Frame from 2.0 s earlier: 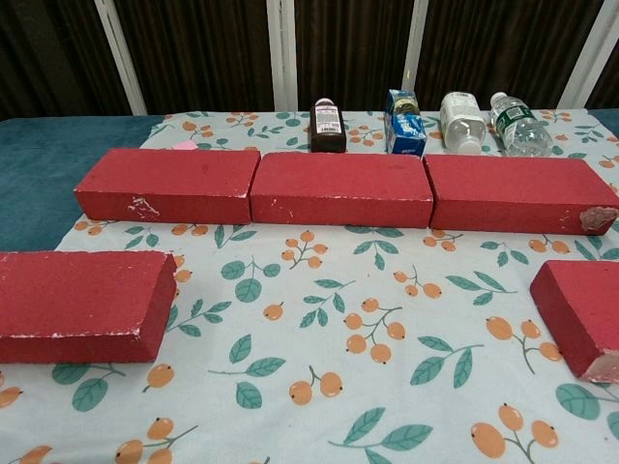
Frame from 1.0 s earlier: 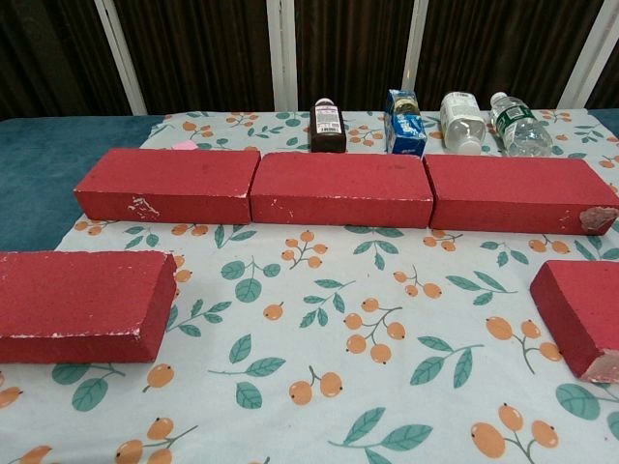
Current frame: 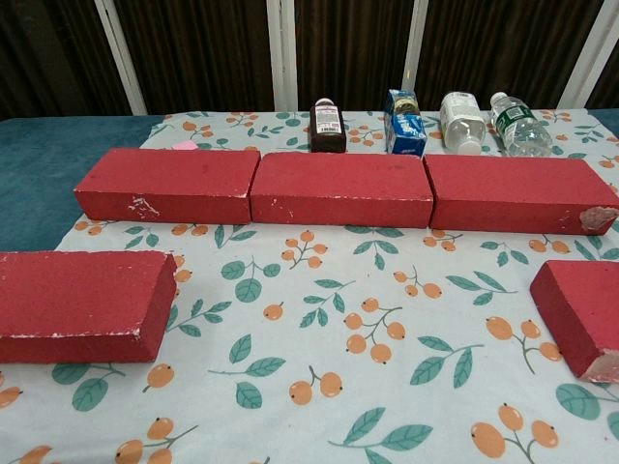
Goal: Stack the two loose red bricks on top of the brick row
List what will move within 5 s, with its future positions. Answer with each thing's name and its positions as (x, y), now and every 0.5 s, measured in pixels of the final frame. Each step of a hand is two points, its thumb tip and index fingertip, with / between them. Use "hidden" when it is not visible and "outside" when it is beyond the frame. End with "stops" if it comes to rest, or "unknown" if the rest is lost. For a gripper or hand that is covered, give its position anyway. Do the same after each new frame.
red brick with large chipped patch: (617, 319) (617, 319) (617, 318) (617, 315) (617, 315) (617, 312) (617, 237) (547, 160) (452, 158) (432, 153) (436, 143)
right robot hand: outside (617, 353)/(597, 245) (617, 353)/(597, 245) outside outside outside (617, 276)/(608, 183) (561, 190)/(517, 110) (438, 182)/(416, 118) (416, 175)/(399, 116) (416, 167)/(405, 109)

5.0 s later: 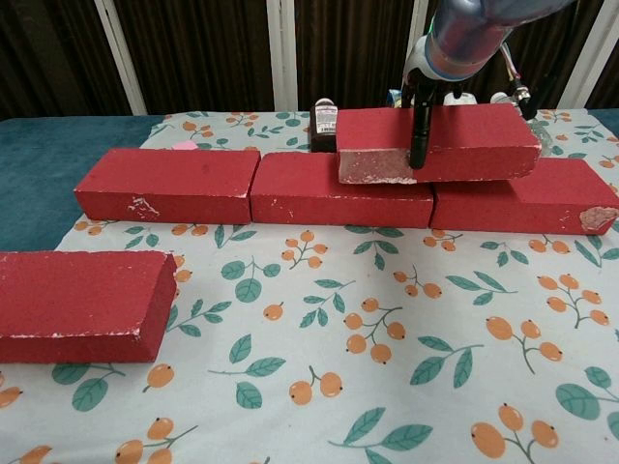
red brick with large chipped patch: (436, 143) (435, 152) (439, 158) (437, 161) (436, 161) stops
right robot hand: (416, 167)/(405, 109) (415, 174)/(404, 117) (419, 179)/(410, 122) (416, 182)/(408, 125) (416, 183)/(407, 126) (415, 184)/(406, 126) (408, 185)/(401, 126) (403, 177)/(396, 120) (398, 164)/(389, 107) (421, 124)/(400, 53) (519, 126)/(539, 51)

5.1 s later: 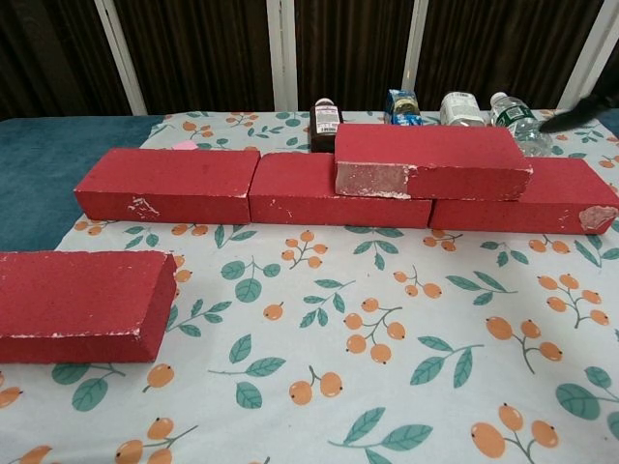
left robot hand: outside outside outside outside (0, 261)/(38, 173) (0, 309)/(51, 216) (0, 330)/(57, 231) (0, 335)/(60, 237) (0, 340)/(64, 242) (0, 343)/(74, 246) (0, 344)/(82, 247)

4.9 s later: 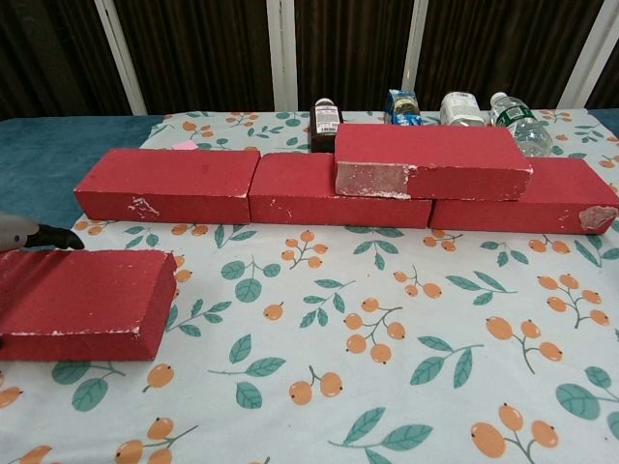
red brick with worn edges: (54, 304) (54, 293) (67, 251) (116, 159) (170, 115) (201, 128) (213, 138) (215, 144) (221, 149) (230, 151) (235, 152)
left robot hand: (0, 344)/(81, 247) (0, 334)/(80, 238) (18, 288)/(90, 199) (80, 186)/(142, 112) (145, 134)/(183, 74) (179, 143)/(214, 92) (190, 150)/(229, 101) (194, 155)/(234, 108) (202, 161)/(241, 113) (211, 164)/(249, 115) (217, 165)/(254, 116)

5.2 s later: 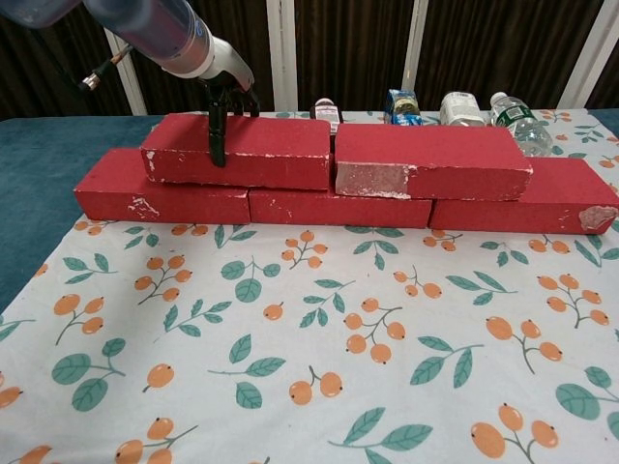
left robot hand: (220, 165)/(255, 116) (226, 168)/(261, 118) (227, 170)/(262, 119) (228, 171)/(263, 120) (228, 172)/(264, 121) (228, 168)/(263, 117) (227, 163)/(262, 112) (217, 152)/(253, 94) (172, 131)/(207, 72) (118, 154)/(161, 108) (115, 176)/(158, 129)

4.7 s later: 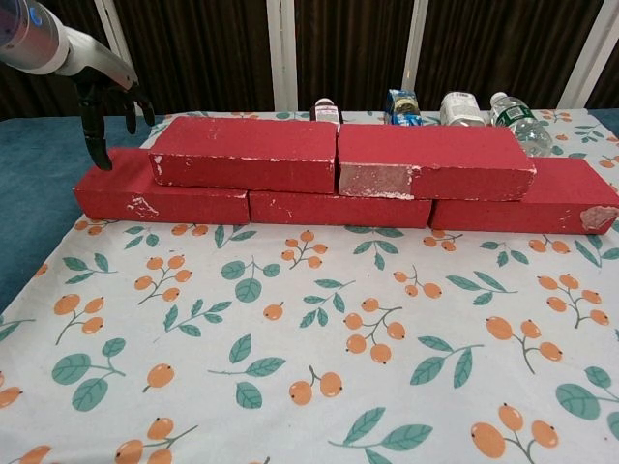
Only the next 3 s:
left robot hand: (106, 168)/(151, 124) (121, 182)/(163, 132) (122, 183)/(165, 134) (115, 182)/(158, 139) (79, 154)/(124, 114) (0, 102)/(46, 56) outside

